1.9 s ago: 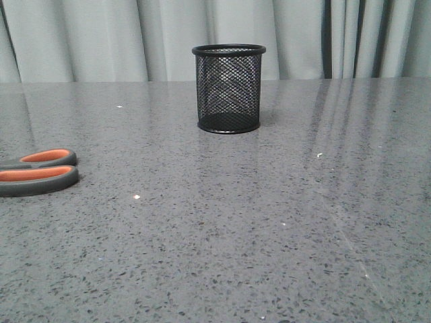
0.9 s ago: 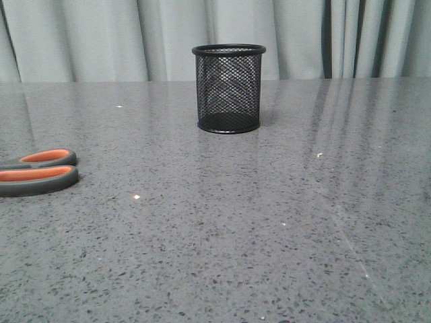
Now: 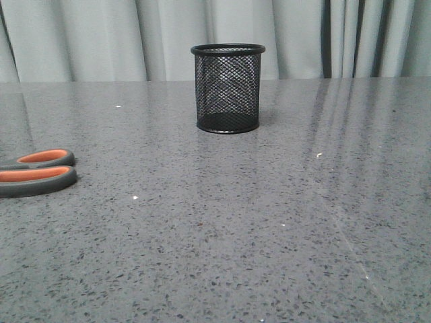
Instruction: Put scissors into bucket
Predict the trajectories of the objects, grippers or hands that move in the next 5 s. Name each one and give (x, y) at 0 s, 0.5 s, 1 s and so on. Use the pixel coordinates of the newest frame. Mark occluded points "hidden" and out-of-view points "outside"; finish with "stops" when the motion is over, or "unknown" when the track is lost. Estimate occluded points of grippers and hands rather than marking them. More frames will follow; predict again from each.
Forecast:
gray and orange scissors: (35, 173) (35, 173) (35, 173) (35, 173) (35, 173) (35, 173) (35, 173) (35, 173) (38, 168) (38, 153) hidden

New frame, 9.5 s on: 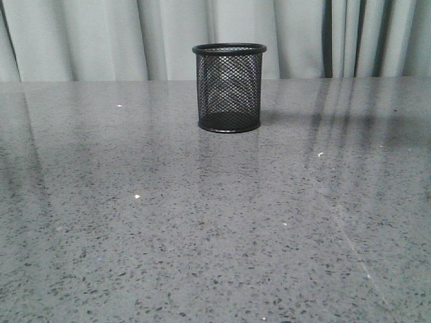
gray and orange scissors: hidden hidden (254, 33) (253, 44) (255, 48) stops

